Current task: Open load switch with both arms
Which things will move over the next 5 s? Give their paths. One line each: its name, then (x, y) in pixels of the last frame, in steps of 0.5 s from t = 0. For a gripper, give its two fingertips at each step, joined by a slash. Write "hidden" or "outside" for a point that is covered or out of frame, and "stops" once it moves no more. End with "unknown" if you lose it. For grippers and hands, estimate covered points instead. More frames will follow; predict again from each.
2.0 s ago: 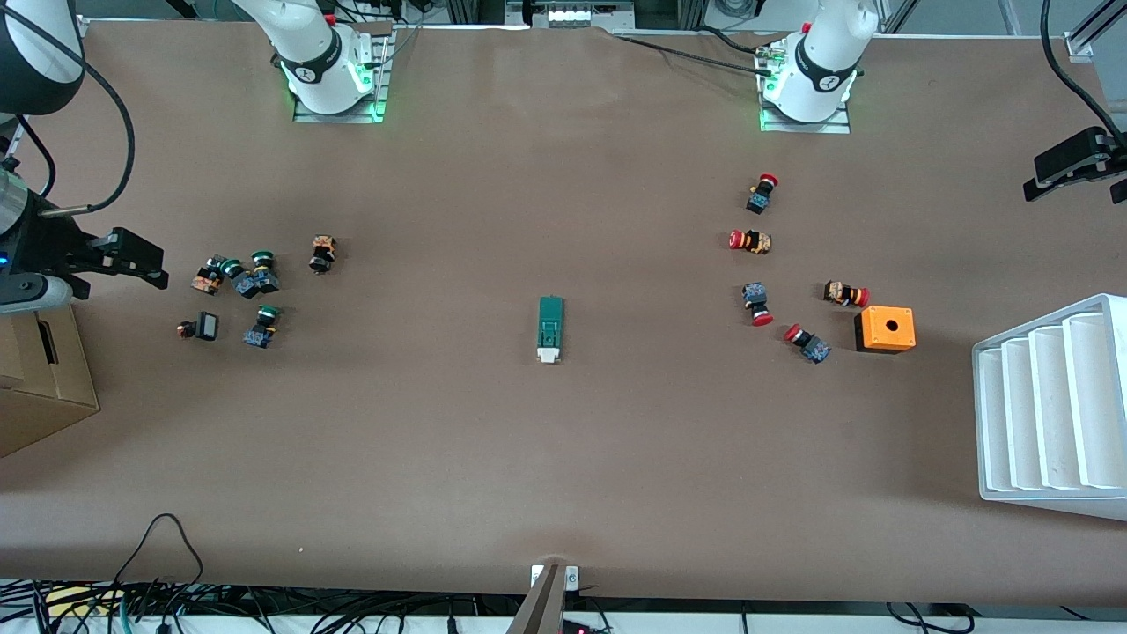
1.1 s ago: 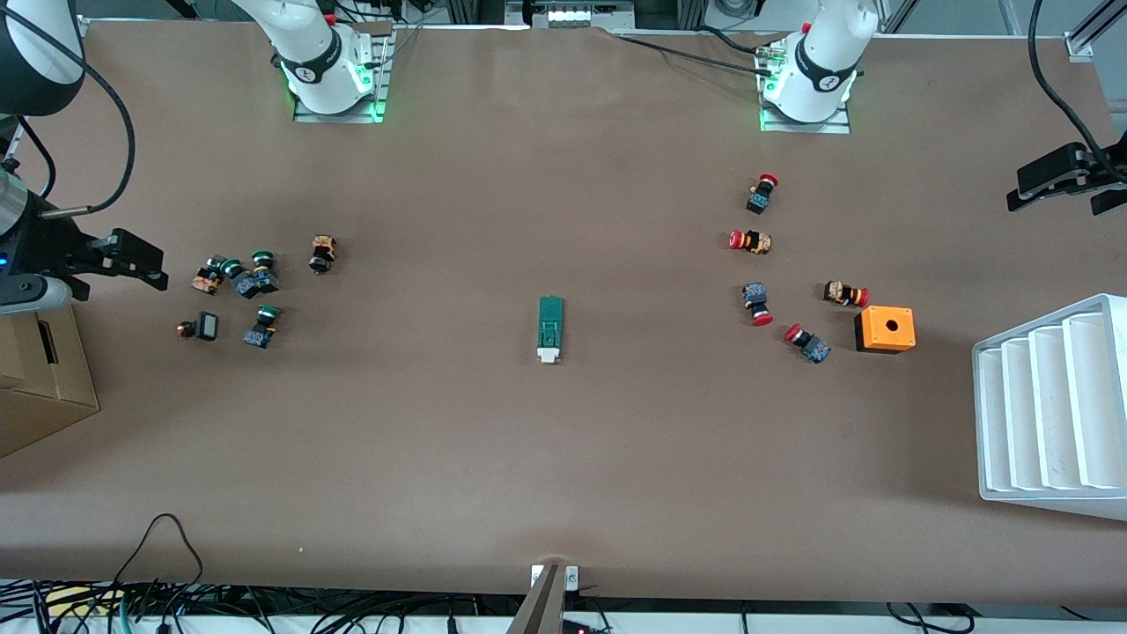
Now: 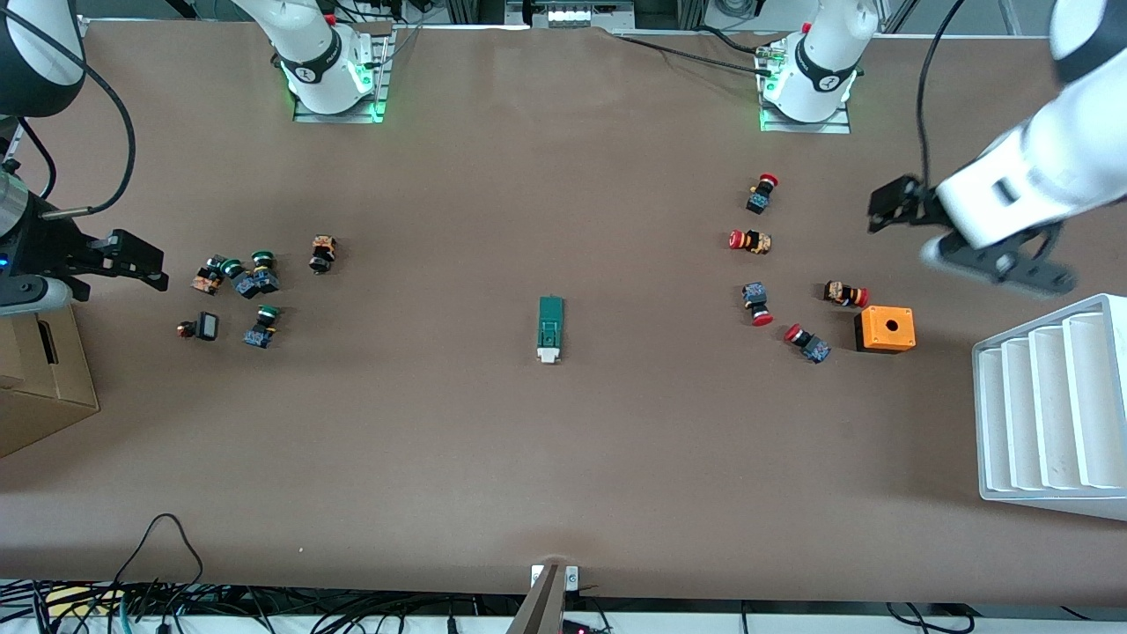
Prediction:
robot's left gripper: (890, 226)/(964, 247) (809, 233)/(878, 262) (710, 245)/(776, 265) (584, 275)/(646, 281) (533, 283)/(589, 284) (515, 295)/(565, 296) (520, 295)/(569, 297) (523, 301)/(570, 304) (523, 308)/(569, 311) (533, 313)/(561, 315) (536, 314)/(561, 315)
robot's right gripper: (91, 294)/(163, 285) (89, 294)/(161, 286) (89, 294)/(160, 286) (83, 297)/(154, 289) (75, 301)/(147, 294) (95, 312)/(164, 302) (128, 322)/(193, 310) (191, 353)/(248, 345) (283, 381)/(333, 392) (400, 385)/(436, 417) (484, 372)/(505, 413)

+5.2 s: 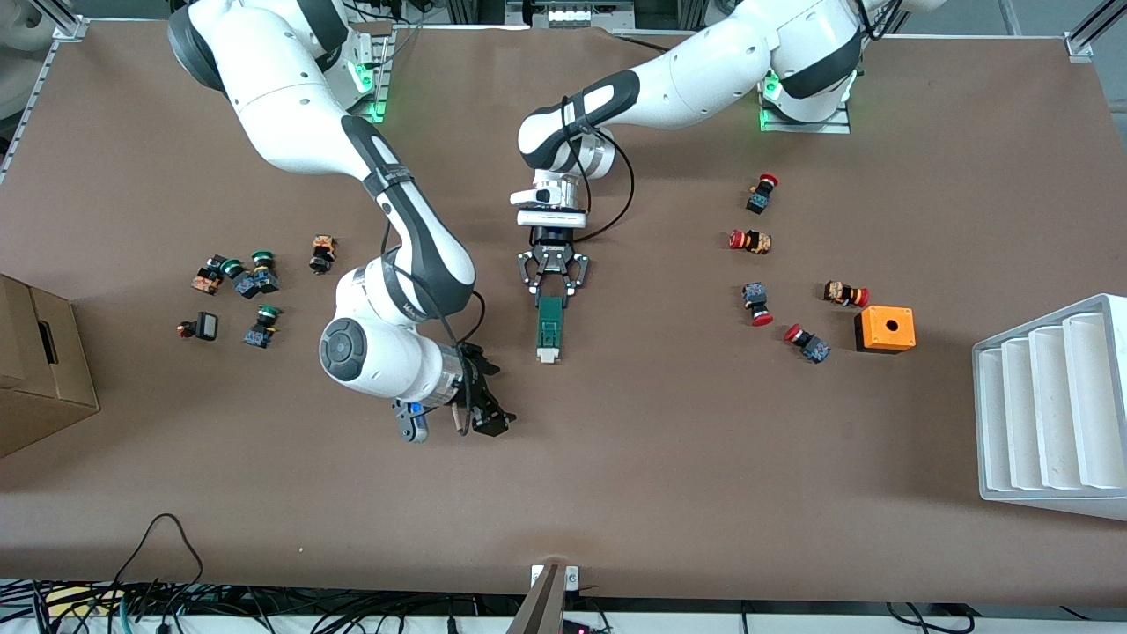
robot's right gripper: (495, 373)/(510, 417) (525, 359)/(532, 405) (533, 347)/(540, 394) (542, 345)/(548, 380) (549, 341)/(554, 373) (547, 341)/(551, 372) (548, 342)/(552, 364) (549, 346)/(552, 363) (549, 345)/(551, 362) (548, 340)/(550, 354) (545, 334)/(548, 347)

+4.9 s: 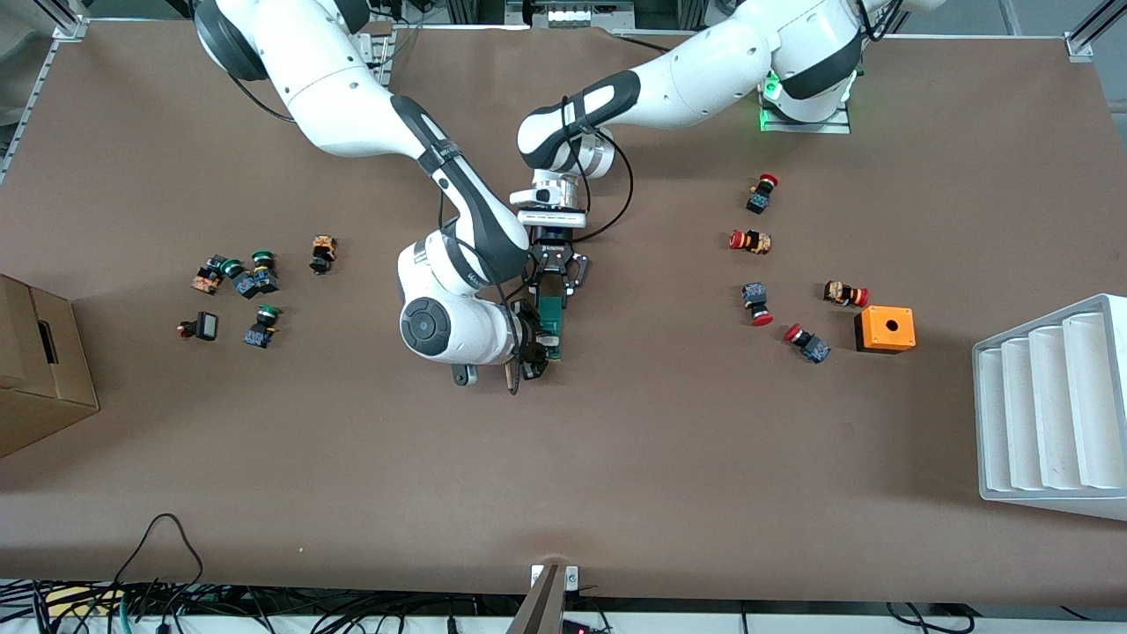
robot's right gripper: (546, 335)/(548, 348) (543, 329)/(545, 342) (544, 328)/(547, 341) (545, 327)/(548, 340) (549, 325)/(551, 336) (549, 320)/(551, 332) (546, 313)/(549, 324) (548, 309)/(551, 320) (547, 304)/(551, 315) stops

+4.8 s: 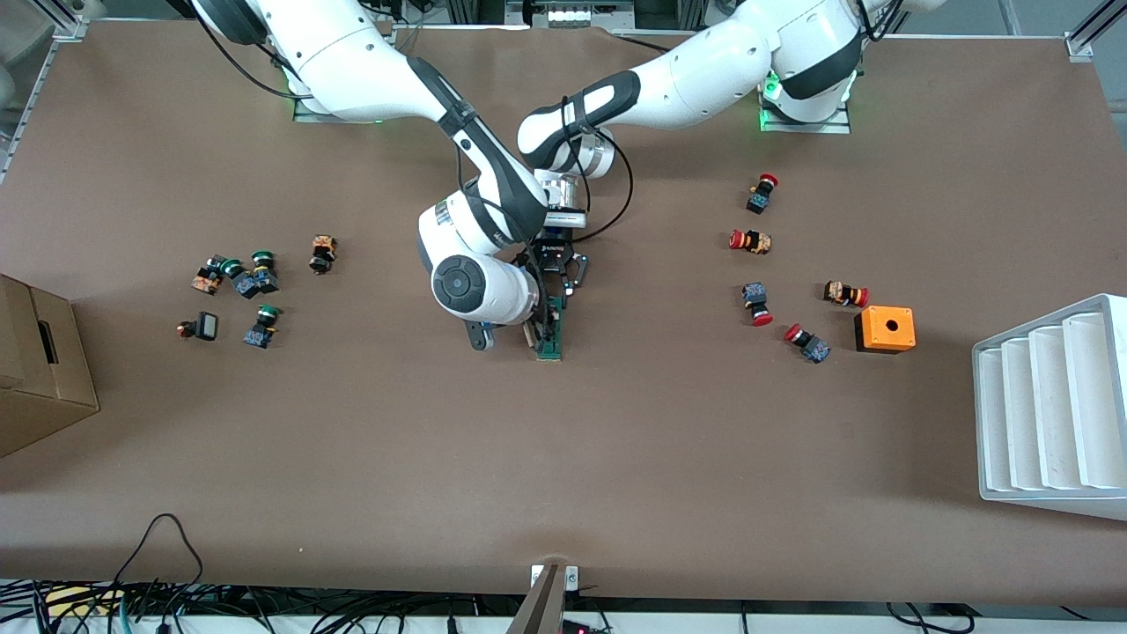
robot's left gripper: (535, 314)/(560, 315) (535, 314)/(560, 315) (535, 314)/(560, 315) (535, 314)/(560, 315) (535, 314)/(560, 315) (535, 314)/(560, 315) (507, 301)/(554, 303) (493, 282)/(542, 282) (470, 263)/(524, 260) (503, 274)/(567, 276) (627, 286)/(698, 292)
robot's right gripper: (548, 300)/(551, 311) (548, 300)/(552, 311) (549, 300)/(552, 311) (543, 301)/(549, 319) (481, 302)/(502, 342) (326, 307)/(367, 332) (191, 279)/(250, 278) (142, 270)/(205, 262) (132, 269)/(196, 262) (130, 267)/(194, 260) (121, 272)/(187, 264)

